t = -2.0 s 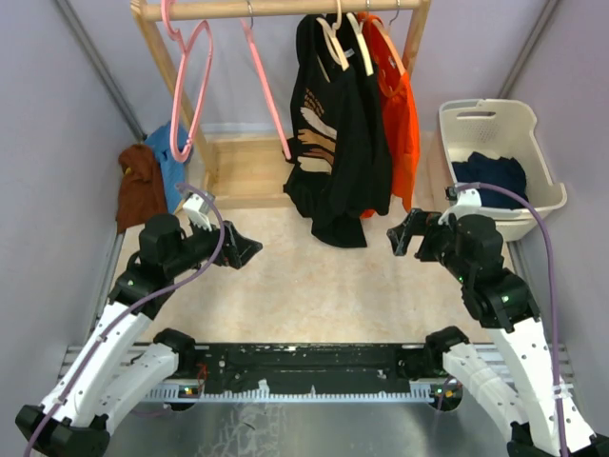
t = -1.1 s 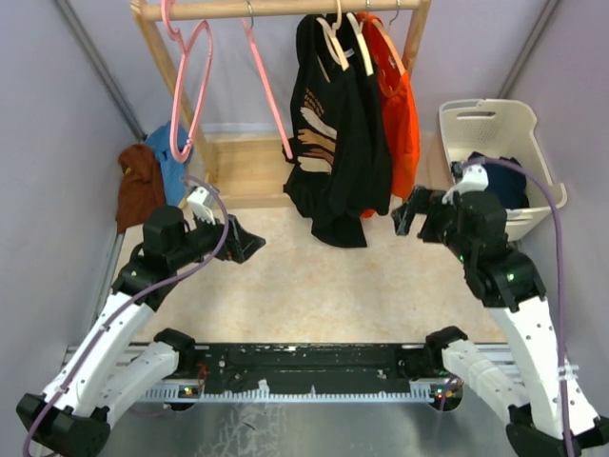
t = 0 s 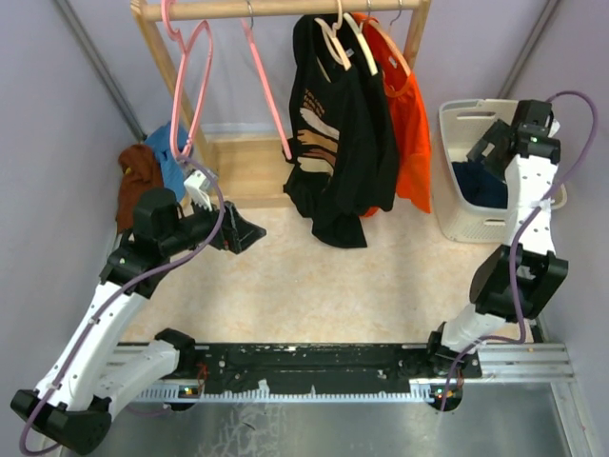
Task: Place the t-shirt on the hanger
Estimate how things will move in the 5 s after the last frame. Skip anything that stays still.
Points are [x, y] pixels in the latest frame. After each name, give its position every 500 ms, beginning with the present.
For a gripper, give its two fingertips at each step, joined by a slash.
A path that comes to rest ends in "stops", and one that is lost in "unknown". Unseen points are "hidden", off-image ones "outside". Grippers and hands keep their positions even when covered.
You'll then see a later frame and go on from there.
navy t-shirt: [490, 182] [490, 182] [490, 182] [489, 181] [487, 176] [489, 158] [500, 137] [485, 146] [443, 181] [401, 222] [376, 271]
orange shirt on hanger: [397, 120] [390, 116] [395, 119] [395, 119] [395, 119] [395, 119] [395, 119] [390, 118] [382, 117] [375, 116] [380, 120]
robot's left gripper: [241, 220]/[265, 230] [239, 216]/[264, 225] [235, 214]/[261, 222] [234, 210]/[261, 218] [228, 208]/[256, 217] [223, 206]/[251, 214] [218, 205]/[246, 214] [214, 209]/[242, 221] [215, 210]/[242, 227] [219, 210]/[244, 228] [228, 222]/[251, 239]
robot's right gripper: [475, 162]/[504, 184] [469, 190]/[496, 207] [475, 192]/[497, 206] [481, 199]/[481, 199] [477, 176]/[477, 177] [497, 136]/[497, 136] [521, 106]/[521, 106] [525, 94]/[525, 94] [489, 105]/[490, 106] [428, 189]/[428, 189] [395, 243]/[395, 243]

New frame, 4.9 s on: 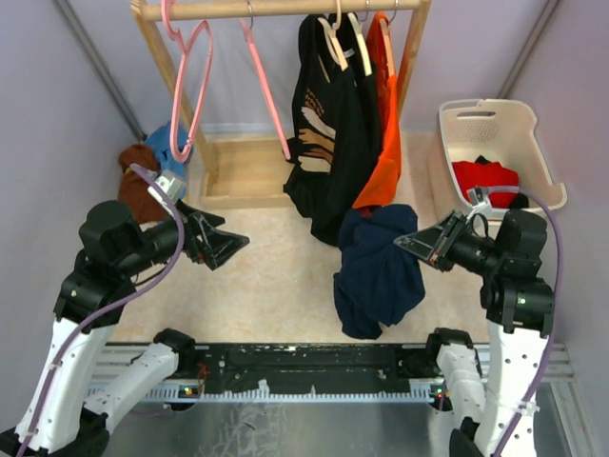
navy t-shirt: [379, 269] [360, 280] [351, 280] [343, 279] [335, 279] [327, 279] [318, 278] [310, 278] stops
robot's left gripper: [226, 219]/[249, 237] [236, 235]/[257, 249] [230, 238]/[253, 252] [230, 243]/[254, 254] [240, 261]/[263, 267] [258, 290]/[283, 298] [275, 306]/[288, 310] [284, 286]/[284, 286] [284, 224]/[284, 224] [271, 190]/[271, 190] [252, 194]/[252, 194]
robot's right gripper: [396, 239]/[396, 240] [371, 263]/[371, 263] [312, 267]/[313, 267] [303, 254]/[325, 251] [335, 284]/[354, 281] [341, 301]/[362, 298] [344, 296]/[365, 293] [352, 295]/[374, 292] [346, 289]/[367, 285] [338, 293]/[358, 290] [342, 313]/[359, 311]

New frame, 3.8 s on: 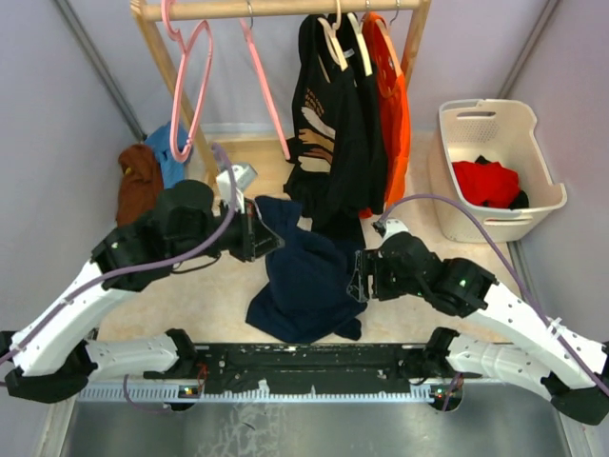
robot's left gripper: [284, 241]/[284, 241] [278, 199]/[278, 199] [258, 188]/[258, 188] [236, 204]/[236, 204] [219, 215]/[219, 215] [219, 239]/[219, 239] [227, 257]/[227, 257] [213, 239]/[213, 239] [211, 243]/[212, 243] [236, 261]/[236, 261] [271, 308]/[271, 308]
robot's right gripper: [349, 289]/[370, 285] [340, 287]/[361, 284] [338, 306]/[356, 304] [343, 310]/[361, 309] [344, 275]/[344, 275] [325, 229]/[340, 229] [330, 282]/[344, 282] [325, 307]/[337, 308] [313, 309]/[314, 309] [357, 284]/[357, 284] [383, 304]/[383, 304]

